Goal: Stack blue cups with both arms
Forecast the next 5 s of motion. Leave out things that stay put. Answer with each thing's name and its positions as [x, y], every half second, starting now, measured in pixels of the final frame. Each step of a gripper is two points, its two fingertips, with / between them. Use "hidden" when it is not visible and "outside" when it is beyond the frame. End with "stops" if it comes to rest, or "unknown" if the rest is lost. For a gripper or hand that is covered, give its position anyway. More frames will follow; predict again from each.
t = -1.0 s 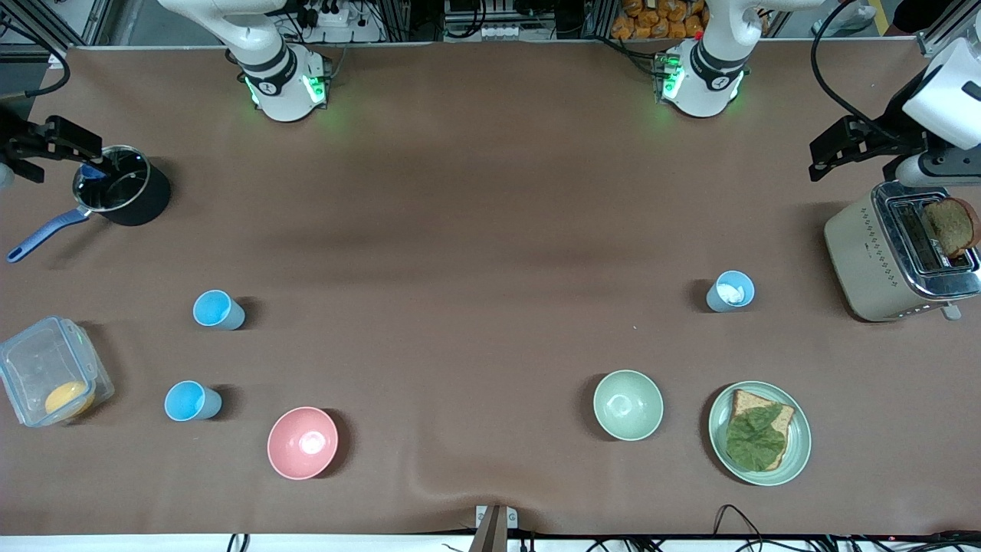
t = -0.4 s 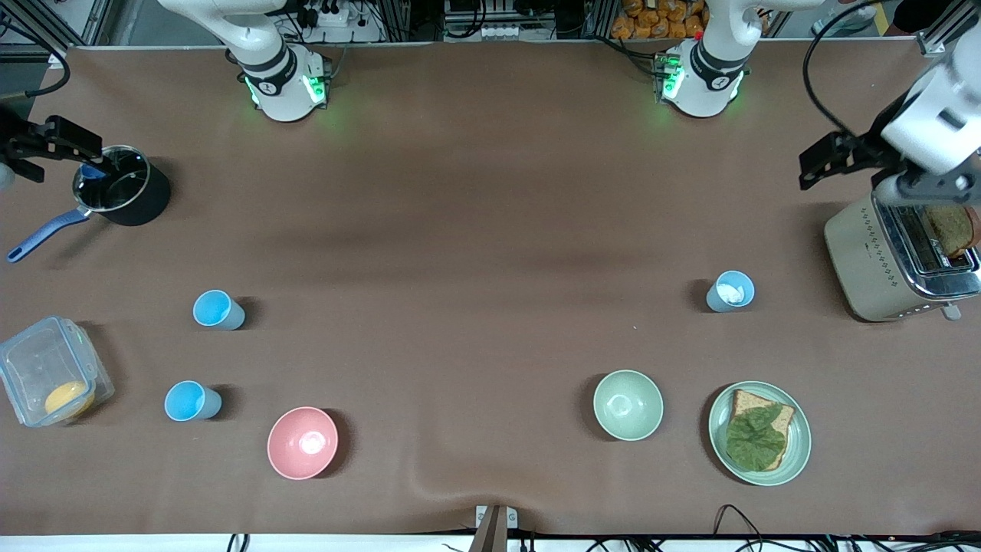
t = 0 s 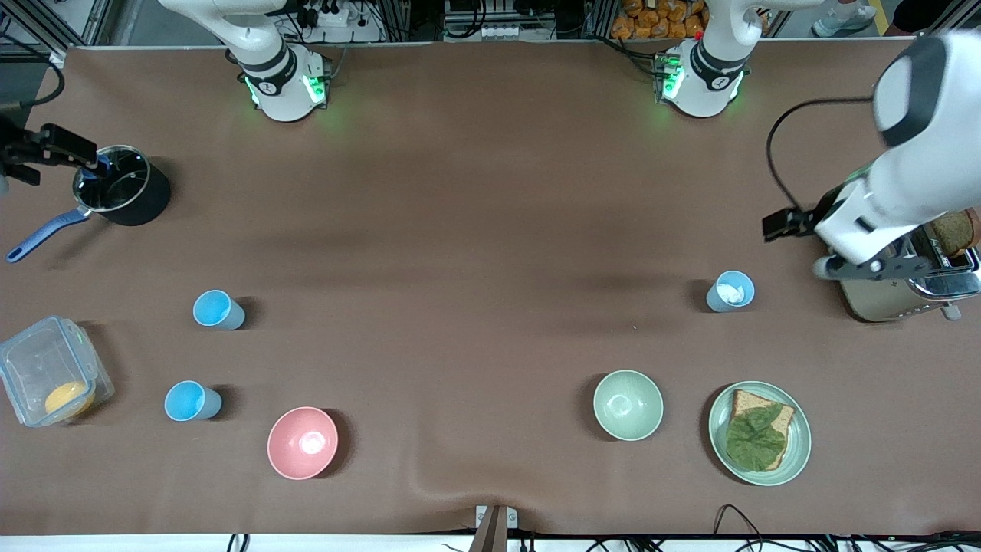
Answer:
blue cup: [218, 310] [218, 310] [218, 310] [218, 306] [218, 303] [215, 301] [213, 299] [210, 297] [244, 286] [328, 254] [408, 230]
pale blue cup with white inside: [730, 291] [730, 291] [730, 291] [730, 292] [731, 293] [653, 280] [559, 264] [466, 248] stops
robot's left gripper: [768, 238]/[823, 238] [745, 260]/[791, 258] [745, 274]/[787, 272] [741, 283]/[768, 281] [749, 292]/[751, 292] [694, 297]/[695, 297] [545, 259]/[546, 258] [482, 242]/[483, 242] [467, 253]/[484, 246] [503, 256]/[548, 238] [682, 248]/[738, 232]
robot's right gripper: [41, 179]/[103, 173] [92, 260]/[142, 258] [148, 299]/[191, 295] [184, 305]/[220, 303] [201, 306]/[209, 306] [190, 305]/[191, 305] [188, 305]/[190, 305] [193, 302]/[195, 302] [231, 289]/[233, 289] [314, 256]/[316, 256] [397, 228]/[398, 229]

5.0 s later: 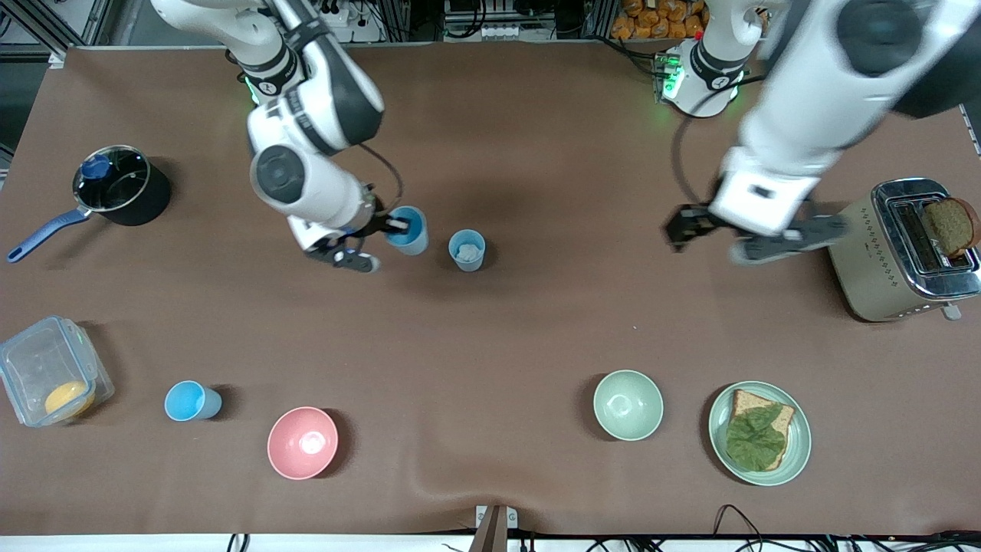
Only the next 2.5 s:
blue cup: [406, 230] [449, 233] [464, 238] stops
robot's left gripper: [676, 248]/[732, 232] [787, 252]/[844, 234] [859, 235]/[921, 219] [856, 232]/[918, 218] stops
robot's right gripper: [394, 229]/[396, 229] [444, 229]/[446, 229] [448, 233]/[457, 238] [368, 234]/[407, 251] [216, 248]/[260, 254] [120, 221]/[168, 220]

